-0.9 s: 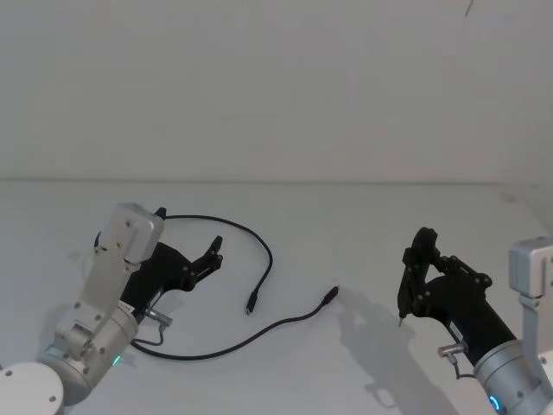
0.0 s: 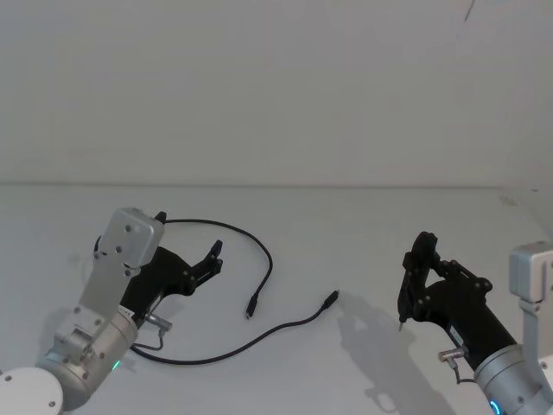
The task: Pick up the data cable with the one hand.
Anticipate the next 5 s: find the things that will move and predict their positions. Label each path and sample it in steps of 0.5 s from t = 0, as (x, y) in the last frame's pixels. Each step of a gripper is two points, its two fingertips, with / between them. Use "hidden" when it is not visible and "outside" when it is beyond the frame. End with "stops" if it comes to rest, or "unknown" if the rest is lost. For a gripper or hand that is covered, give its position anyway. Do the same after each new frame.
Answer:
black tester pen: (415, 277) (415, 277) (415, 277) (415, 277) (415, 277) (415, 277) (415, 277) (416, 267) (416, 239) (411, 213) (395, 210)
robot's left gripper: (166, 211)/(220, 241) (179, 212)/(231, 245) (206, 230)/(250, 270) (233, 268)/(268, 312) (256, 298)/(289, 342) (268, 310)/(295, 345) (278, 322)/(289, 337) (282, 328)/(284, 331) (281, 319)/(283, 322) (276, 315)/(278, 318) (274, 314)/(275, 317)
robot's right gripper: (410, 253)/(427, 248) (410, 253)/(427, 248) (410, 253)/(427, 248) (410, 253)/(427, 248) (410, 253)/(427, 248) (410, 253)/(427, 248) (410, 253)/(427, 248) (411, 250)/(428, 246) (415, 214)/(432, 210) (411, 188)/(427, 186) (394, 187)/(409, 185)

